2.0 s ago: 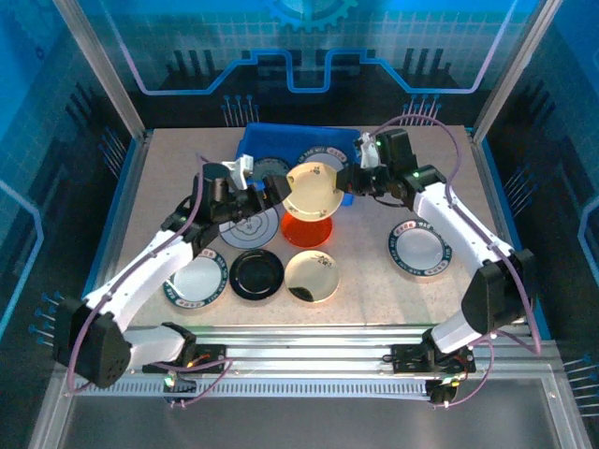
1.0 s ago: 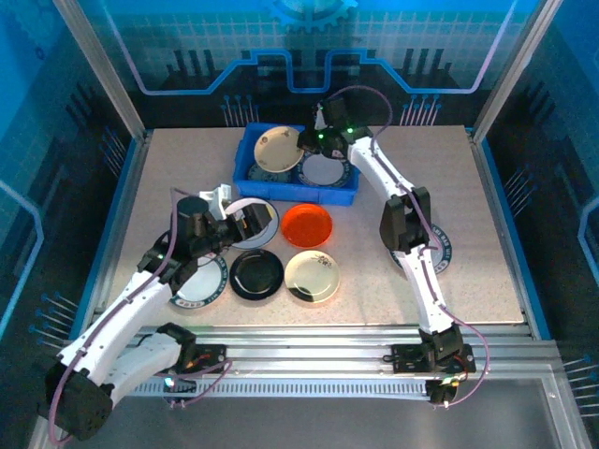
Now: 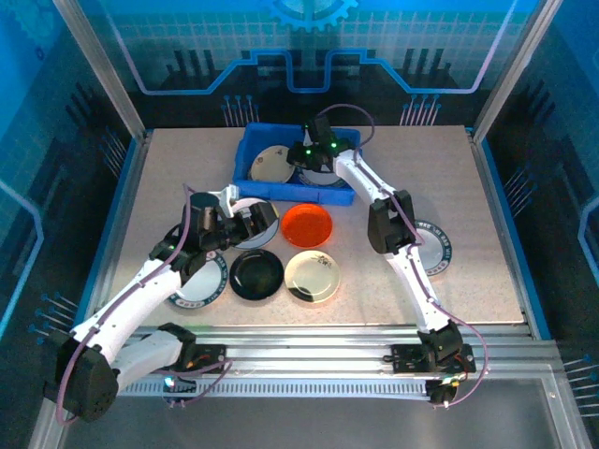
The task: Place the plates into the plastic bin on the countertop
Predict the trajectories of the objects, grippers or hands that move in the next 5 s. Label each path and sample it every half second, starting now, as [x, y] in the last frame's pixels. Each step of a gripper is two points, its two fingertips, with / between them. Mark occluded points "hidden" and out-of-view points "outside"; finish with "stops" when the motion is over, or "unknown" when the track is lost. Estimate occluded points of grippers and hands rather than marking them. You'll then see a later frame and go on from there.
robot's left gripper: [256, 225]/[276, 213] [256, 226]/[277, 214] [261, 227]/[283, 215] [296, 222]/[320, 217] [328, 233]/[353, 234] [360, 230]/[381, 231] [370, 237]/[385, 238] [378, 236]/[390, 237] [381, 241]/[393, 241] [387, 239]/[398, 239] [391, 237]/[400, 237]
robot's right gripper: [288, 160]/[292, 161] [283, 153]/[293, 156] [291, 160]/[301, 163] [335, 179]/[345, 181] [372, 232]/[387, 236] [413, 235]/[426, 244] [418, 236]/[428, 247] [418, 237]/[429, 248] [418, 238]/[429, 248] [415, 241]/[426, 252] [414, 242]/[425, 253]

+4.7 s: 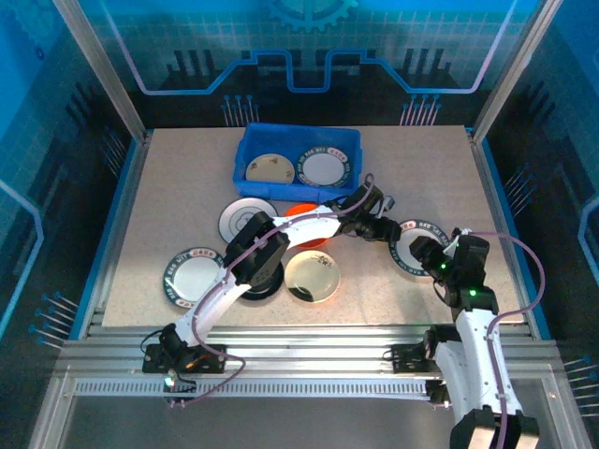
white plate with green lettered rim: [419, 248] [413, 248] [408, 248] [395, 241] [379, 228] [381, 225] [377, 221] [370, 213] [362, 205] [349, 174] [321, 145]
robot's left gripper: [389, 239]/[398, 239] [392, 237]/[398, 237] [394, 236]/[394, 236] [354, 217]/[354, 217] [350, 217]/[350, 217] [350, 218]/[350, 218] [349, 214]/[349, 214] [341, 203]/[341, 203] [332, 200]/[333, 200] [319, 171]/[320, 170] [294, 146]/[294, 145]
robot's right gripper: [415, 242]/[425, 253] [414, 242]/[424, 253] [414, 242]/[424, 252] [418, 234]/[429, 245] [409, 228]/[420, 239] [408, 224]/[409, 224] [403, 220]/[403, 221] [395, 215]/[406, 227] [412, 209]/[427, 223] [412, 219]/[427, 235] [412, 219]/[426, 235]

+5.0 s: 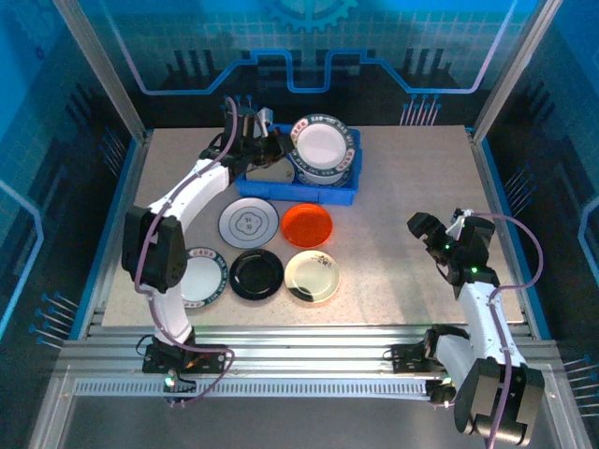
white plate with green lettered rim: [321, 145] [319, 150] [318, 156] [318, 160] [320, 163] [322, 165] stops
robot's left gripper: [294, 146]/[294, 146] [292, 149]/[293, 149] [292, 157]/[293, 157] [294, 161]/[294, 161] [297, 161]/[301, 157] [291, 162]/[306, 151] [288, 159]/[311, 145] [280, 179]/[307, 168] [277, 239]/[302, 236] [277, 271]/[302, 267] [282, 271]/[306, 266]
robot's right gripper: [412, 219]/[426, 236] [412, 214]/[426, 231] [405, 215]/[419, 231] [404, 215]/[419, 231] [402, 215]/[417, 230] [399, 216]/[415, 231] [392, 219]/[411, 232] [378, 224]/[398, 233] [351, 252]/[364, 254] [342, 270]/[347, 271] [337, 278]/[343, 279]

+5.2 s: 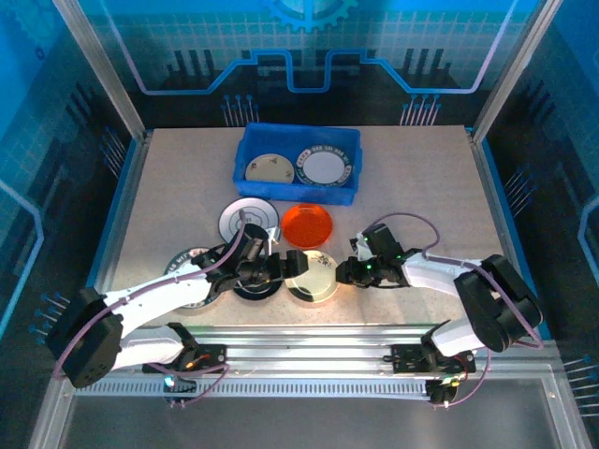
cream plate with dark green patch: [312, 276] [312, 276] [316, 273] [320, 269] [323, 261] [320, 233] [316, 206] [311, 168] [301, 138] [286, 145] [272, 157]
robot's left gripper: [282, 271]/[307, 265] [283, 273]/[307, 267] [283, 274]/[308, 269] [283, 269]/[308, 264] [286, 267]/[306, 263] [300, 253]/[301, 252] [282, 246]/[304, 240] [273, 249]/[297, 242] [260, 249]/[283, 243] [233, 244]/[255, 234] [237, 249]/[259, 239]
robot's right gripper: [336, 278]/[341, 280] [334, 278]/[339, 279] [335, 279]/[337, 279] [337, 278]/[338, 278] [347, 268]/[347, 268] [341, 258]/[345, 261] [340, 230]/[340, 231] [334, 168]/[334, 168] [321, 137]/[321, 138] [303, 146]/[303, 146] [287, 162]/[287, 163]

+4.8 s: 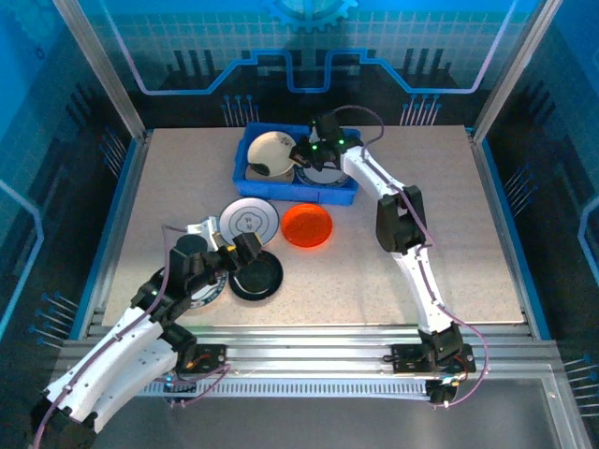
cream plate with dark green patch: [273, 154] [271, 162] [270, 166] [272, 167] [273, 167] [272, 168] stops
robot's left gripper: [236, 249]/[258, 238] [239, 251]/[261, 241] [241, 251]/[264, 240] [244, 250]/[266, 239] [247, 248]/[269, 238] [247, 249]/[269, 238] [247, 249]/[270, 239] [250, 248]/[273, 237] [261, 231]/[284, 221] [277, 229]/[297, 220] [284, 233]/[303, 225]
robot's right gripper: [290, 159]/[291, 159] [287, 167]/[288, 167] [281, 165]/[290, 170] [282, 165]/[293, 169] [281, 160]/[292, 164] [282, 161]/[293, 165] [282, 165]/[293, 170] [290, 160]/[303, 164] [329, 185]/[343, 188] [342, 227]/[351, 231] [335, 230]/[342, 233]

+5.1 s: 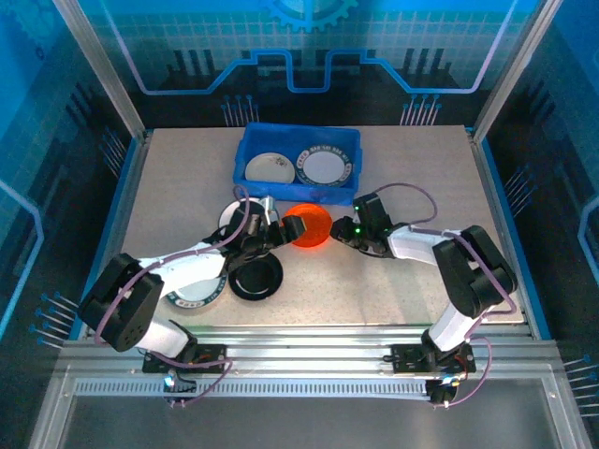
orange plate: [306, 225] [305, 225] [307, 225] [315, 229] [322, 234] [322, 236] [322, 225] [310, 201] [294, 174] [281, 154] [275, 160]
robot's left gripper: [285, 234]/[303, 226] [288, 234]/[306, 227] [288, 234]/[306, 227] [287, 235]/[306, 228] [289, 235]/[305, 229] [299, 232]/[300, 232] [290, 233]/[303, 227] [255, 236]/[275, 225] [239, 237]/[258, 225] [238, 239]/[256, 226] [237, 243]/[256, 230]
robot's right gripper: [333, 231]/[340, 234] [327, 233]/[332, 236] [325, 230]/[325, 230] [334, 234]/[334, 234] [348, 237]/[349, 238] [343, 239]/[344, 240] [343, 228]/[343, 228] [333, 166]/[334, 166] [310, 149]/[310, 149] [298, 159]/[298, 159] [285, 161]/[285, 161]

